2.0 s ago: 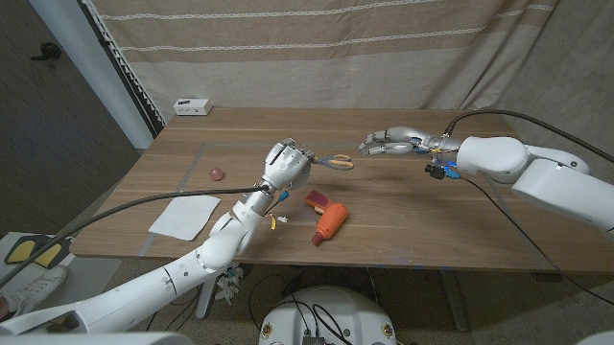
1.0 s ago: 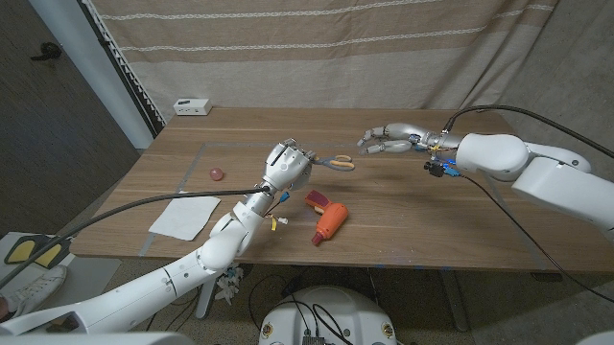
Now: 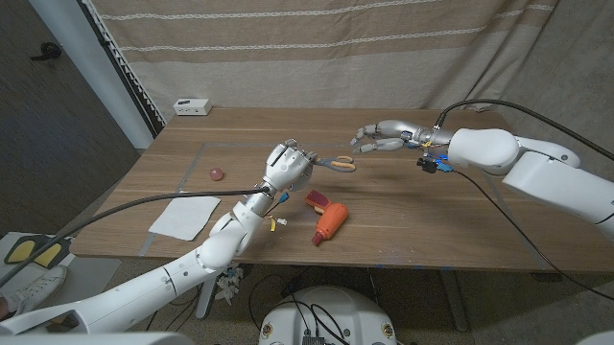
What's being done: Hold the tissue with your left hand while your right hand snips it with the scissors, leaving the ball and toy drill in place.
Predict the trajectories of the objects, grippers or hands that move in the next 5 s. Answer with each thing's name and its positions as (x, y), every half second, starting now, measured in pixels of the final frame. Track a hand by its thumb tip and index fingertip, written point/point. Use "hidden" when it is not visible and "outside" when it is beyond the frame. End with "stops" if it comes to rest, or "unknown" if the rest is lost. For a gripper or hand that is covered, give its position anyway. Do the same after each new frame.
right robot hand: (360, 150)/(353, 143) (357, 151)/(350, 144) (355, 153)/(349, 145) (354, 154)/(348, 146) (353, 155)/(349, 148) (353, 155)/(349, 150) (353, 156)/(350, 152) (353, 157)/(350, 153) stops

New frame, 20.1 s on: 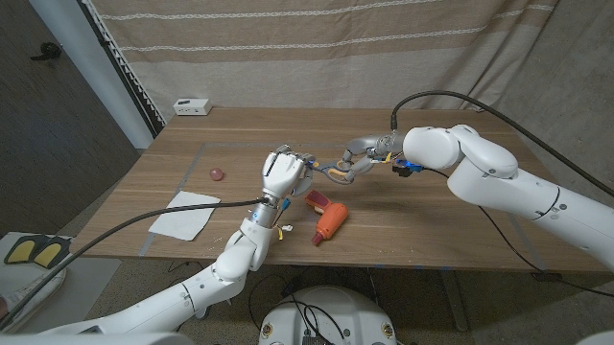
grey and orange scissors: (325, 170) (326, 171) (327, 172) (327, 172) (328, 172) (329, 172) (330, 169) (332, 167) (334, 164) (334, 160) (335, 155)
left robot hand: (310, 166)/(311, 158) (310, 169)/(312, 159) (315, 172)/(313, 159) (315, 173)/(310, 149) (311, 171)/(302, 145) (306, 168)/(295, 144) (299, 166)/(285, 143) (293, 165)/(274, 134) (284, 164)/(263, 131) (281, 162)/(259, 132) (280, 160)/(257, 131)
right robot hand: (345, 178)/(344, 167) (346, 178)/(346, 168) (347, 178)/(347, 169) (347, 178)/(347, 169) (347, 178)/(347, 169) (347, 178)/(347, 168) (348, 176)/(349, 167) (349, 175)/(351, 166) (351, 172)/(351, 164) (352, 169)/(351, 162) (354, 164)/(352, 159)

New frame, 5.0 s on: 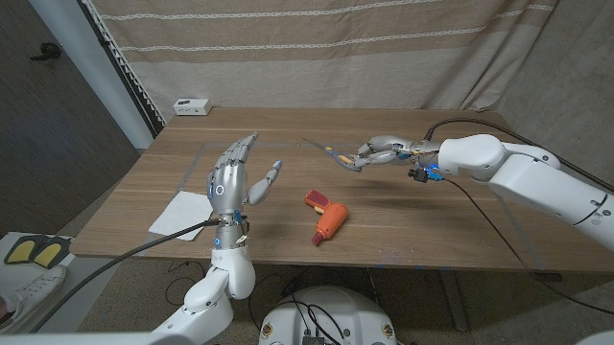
grey and orange scissors: (335, 155) (336, 150) (340, 143) (344, 136) (348, 126) (351, 119) (356, 115) (362, 113) (367, 112) (370, 111) (374, 110)
left robot hand: (280, 160)/(257, 131) (281, 158)/(259, 129) (286, 155)/(264, 127) (289, 153)/(264, 122) (288, 153)/(261, 122) (290, 155)/(262, 125) stops
right robot hand: (354, 164)/(352, 159) (354, 160)/(352, 157) (356, 155)/(353, 156) (360, 149)/(356, 153) (363, 142)/(359, 147) (365, 136)/(361, 143) (368, 132)/(363, 141) (371, 130)/(366, 138) (376, 128)/(369, 137) (379, 126)/(370, 136) (381, 124)/(371, 134)

